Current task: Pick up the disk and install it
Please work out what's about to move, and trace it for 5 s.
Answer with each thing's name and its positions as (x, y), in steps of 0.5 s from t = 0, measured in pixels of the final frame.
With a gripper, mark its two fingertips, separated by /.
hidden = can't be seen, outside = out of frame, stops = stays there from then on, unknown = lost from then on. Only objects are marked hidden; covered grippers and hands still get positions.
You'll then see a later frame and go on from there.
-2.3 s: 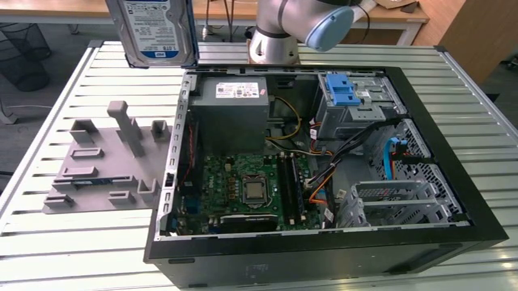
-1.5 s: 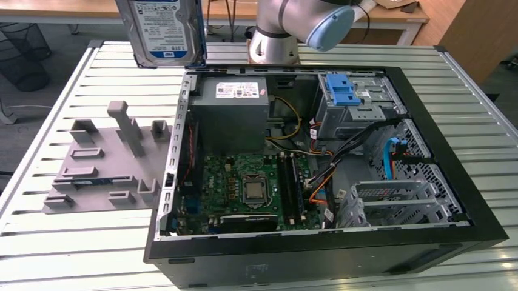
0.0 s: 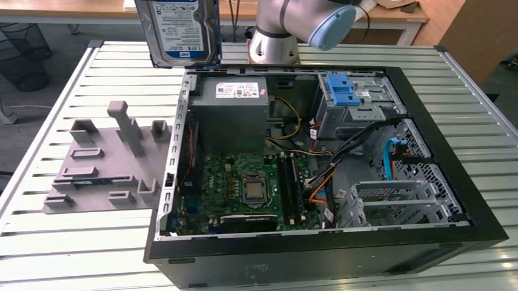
hard disk in blue caddy: (179, 20) (179, 20) (178, 22) (178, 25) (184, 26) (192, 26) (201, 26) (210, 27) (216, 27) (222, 28) (227, 28)
black robot gripper: outside outside outside (145, 4)/(147, 0) (151, 5)/(154, 1) (160, 5)/(162, 1) (170, 6)/(172, 1) (180, 6)/(182, 2) (187, 7)/(188, 2) (193, 7)/(194, 2) (200, 8)/(201, 2)

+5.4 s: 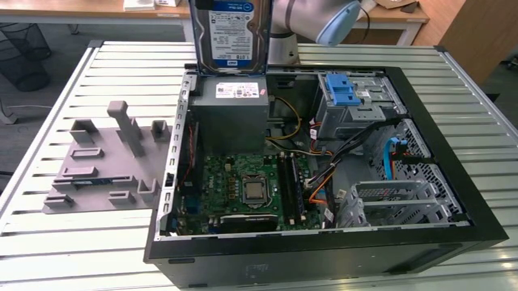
hard disk in blue caddy: (231, 28) (231, 32) (231, 35) (237, 36) (246, 36) (255, 36) (263, 37) (264, 39) (265, 41) (266, 43) (267, 45)
black robot gripper: (205, 8)/(206, 2) (204, 12)/(205, 6) (204, 15)/(205, 9) (209, 15)/(210, 9) (220, 15)/(221, 9) (230, 16)/(231, 10) (239, 17)/(239, 10) (239, 19)/(239, 12) (240, 21)/(240, 14) (240, 23)/(240, 16) (241, 25)/(241, 19)

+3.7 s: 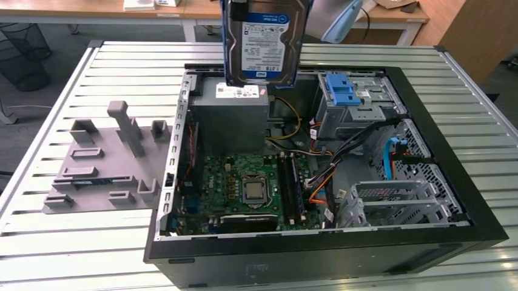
hard disk in blue caddy: (265, 40) (265, 42) (266, 44) (267, 46) (268, 48) (270, 49) (275, 49) (281, 49) (285, 50) stops
black robot gripper: (240, 19)/(240, 13) (240, 22)/(240, 15) (241, 24)/(241, 17) (241, 26)/(241, 20) (242, 28)/(242, 22) (245, 29)/(245, 23) (250, 30)/(250, 24) (258, 31)/(257, 24) (262, 31)/(261, 24) stops

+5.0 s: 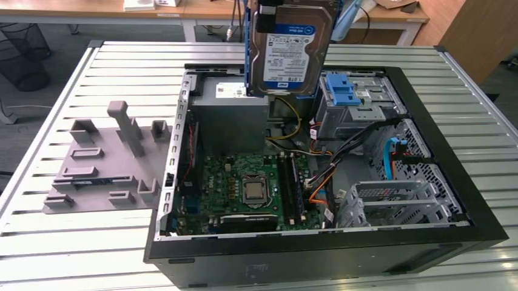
hard disk in blue caddy: (288, 51) (291, 52) (294, 54) (296, 56) (299, 57) (300, 58) (300, 58) (300, 58) (301, 60) (302, 63) (303, 66)
black robot gripper: (265, 32)/(265, 25) (268, 33)/(267, 27) (271, 35)/(270, 29) (274, 37)/(273, 30) (276, 38)/(275, 32) (277, 39)/(276, 33) (277, 39)/(276, 33) (277, 39)/(277, 33) (278, 41)/(277, 35) (279, 45)/(278, 39) (280, 48)/(279, 41)

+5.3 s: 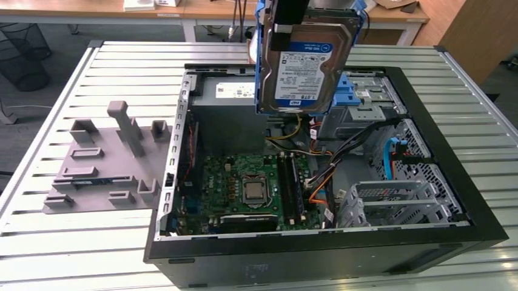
hard disk in blue caddy: (303, 67) (305, 71) (306, 74) (307, 78) (308, 82) (310, 86) (311, 91) (312, 94) (314, 95) (318, 96) (322, 97)
black robot gripper: (280, 49)/(279, 42) (281, 53)/(280, 46) (282, 57)/(281, 50) (282, 61)/(282, 54) (283, 65)/(282, 57) (285, 70)/(283, 63) (285, 75)/(284, 68) (286, 78)/(285, 71) (288, 80)/(286, 72) (292, 81)/(290, 74) (297, 82)/(295, 75)

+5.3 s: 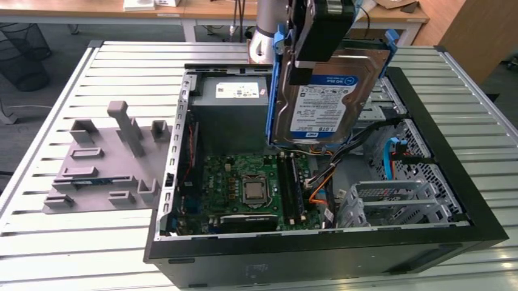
hard disk in blue caddy: (325, 98) (327, 103) (329, 107) (333, 111) (342, 113) (344, 116) (347, 119) (353, 120) (356, 122) (361, 127) (367, 133)
black robot gripper: (299, 82)/(298, 75) (301, 88)/(300, 81) (303, 94)/(301, 86) (308, 98)/(307, 90) (317, 100)/(315, 92) (320, 104)/(318, 96) (323, 108)/(320, 100) (329, 109)/(327, 101) (333, 111)/(331, 103) (339, 116)/(336, 108) (345, 124)/(342, 116)

